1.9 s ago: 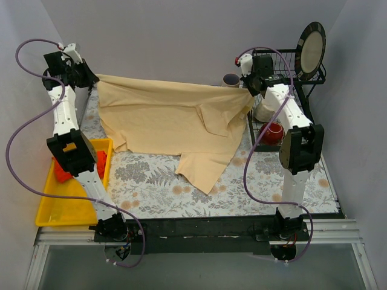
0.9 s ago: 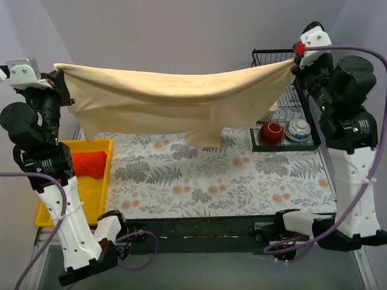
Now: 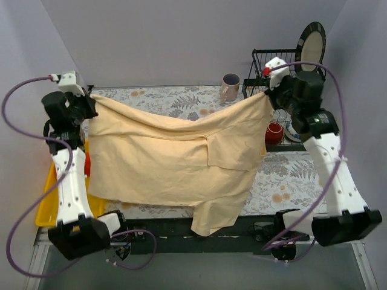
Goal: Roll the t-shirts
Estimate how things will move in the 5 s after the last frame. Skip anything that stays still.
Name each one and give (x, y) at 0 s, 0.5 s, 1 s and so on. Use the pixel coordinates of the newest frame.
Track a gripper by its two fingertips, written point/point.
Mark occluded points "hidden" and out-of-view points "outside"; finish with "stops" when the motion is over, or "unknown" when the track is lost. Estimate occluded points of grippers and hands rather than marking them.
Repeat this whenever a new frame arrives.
pale yellow t-shirt: (181, 160) (189, 158) (187, 149) (187, 149) (187, 149) (187, 149) (187, 149) (190, 150) stops
robot's left gripper: (92, 99)/(94, 99) (115, 124)/(116, 124) (109, 116)/(115, 115) (109, 105)/(120, 103) (131, 129)/(137, 128) (132, 150)/(138, 150) (130, 164)/(135, 165) (120, 171)/(127, 172) (127, 157)/(134, 159) (138, 170)/(143, 172) (120, 182)/(124, 184)
robot's right gripper: (269, 89)/(269, 89) (249, 103)/(249, 103) (244, 98)/(249, 95) (244, 104)/(254, 96) (236, 138)/(243, 129) (241, 158)/(244, 149) (246, 169)/(248, 161) (255, 167)/(257, 160) (260, 167)/(263, 159) (251, 156)/(254, 148) (247, 158)/(250, 151)

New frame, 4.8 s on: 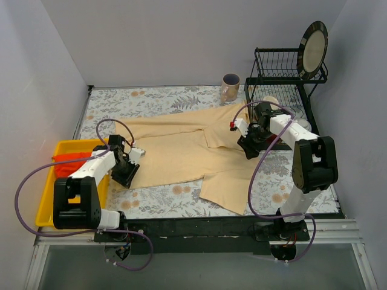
robot's left gripper: (125, 185)/(129, 187) (116, 127)/(126, 129) (119, 129)/(124, 127) (118, 139)/(124, 137) (124, 136)/(131, 136) (125, 137)/(132, 137) (130, 146)/(136, 147) (128, 142)/(135, 143) stops
robot's right gripper: (247, 158)/(251, 150) (241, 149)/(245, 142) (238, 143)/(243, 136) (237, 143)/(242, 136) (237, 143)/(242, 136) (238, 145)/(242, 135) (230, 144)/(232, 133) (210, 148)/(213, 139) (208, 148)/(212, 141) (207, 146)/(210, 142) (207, 145)/(208, 144)

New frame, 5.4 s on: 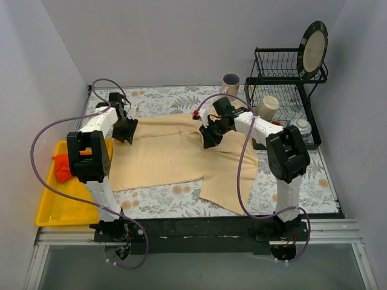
robot's left gripper: (124, 142)/(132, 143) (118, 130)/(125, 132) (121, 145)/(126, 146) (118, 154)/(122, 155) (112, 139)/(117, 139) (114, 140)/(119, 140) (118, 142)/(119, 142) (116, 136)/(118, 136) (112, 140)/(114, 140) (112, 143)/(113, 143) (108, 128)/(116, 130)
robot's right gripper: (204, 147)/(204, 146) (210, 134)/(216, 127) (227, 120)/(231, 117) (237, 113)/(240, 110) (241, 113)/(243, 111) (241, 113)/(243, 111) stops

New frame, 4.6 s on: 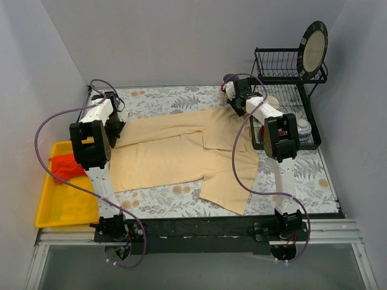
robot's left gripper: (112, 147)/(113, 147) (106, 120)/(116, 122) (120, 127)/(122, 127) (119, 119)/(123, 119) (121, 109)/(132, 110) (124, 127)/(135, 128) (123, 132)/(135, 133) (121, 135)/(133, 135) (118, 136)/(131, 136) (118, 151)/(124, 159) (112, 172)/(111, 181)
robot's right gripper: (241, 113)/(244, 111) (238, 116)/(242, 112) (237, 117)/(241, 114) (238, 117)/(243, 113) (235, 128)/(241, 118) (237, 186)/(234, 173) (238, 210)/(232, 200) (243, 215)/(236, 208) (236, 209)/(236, 209) (241, 195)/(241, 195) (249, 190)/(249, 190)

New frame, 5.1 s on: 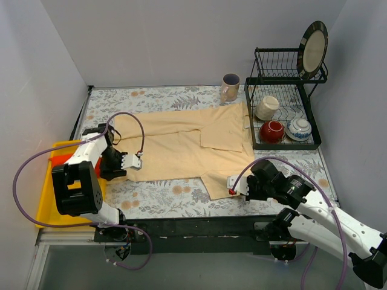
pale yellow t-shirt: (187, 147) (187, 147) (187, 147) (187, 147) (186, 145) (185, 141) (182, 135) (183, 134) stops
robot's left gripper: (111, 171)/(110, 180) (112, 180)/(110, 188) (112, 181)/(111, 187) (111, 178)/(111, 179) (112, 174)/(112, 175) (111, 155)/(112, 156) (105, 136)/(105, 137) (110, 133)/(110, 135) (112, 133)/(113, 134) (113, 132)/(113, 133) (114, 129)/(115, 130)
robot's right gripper: (250, 190)/(250, 190) (251, 187)/(251, 187) (251, 187)/(251, 187) (251, 185)/(251, 185) (253, 176)/(253, 176) (251, 158)/(251, 158) (239, 140)/(239, 140) (241, 118)/(241, 118) (240, 114)/(240, 114) (236, 108)/(236, 108) (236, 105)/(236, 105)

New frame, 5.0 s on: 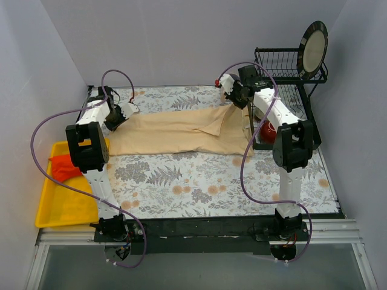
robot's left gripper: (114, 129)/(115, 130) (113, 122)/(115, 125) (113, 117)/(118, 121) (124, 146)/(127, 148) (122, 146)/(126, 148) (122, 146)/(126, 148) (122, 146)/(125, 148) (122, 146)/(125, 148) (122, 146)/(125, 148) (122, 146)/(125, 148) (140, 101)/(149, 107)
robot's right gripper: (236, 104)/(236, 104) (236, 106)/(236, 106) (234, 107)/(239, 101) (228, 132)/(229, 125) (219, 140)/(220, 133) (218, 136)/(218, 131) (217, 137)/(217, 131) (216, 139)/(216, 133) (216, 133)/(216, 133) (206, 119)/(206, 117) (229, 120)/(232, 115)

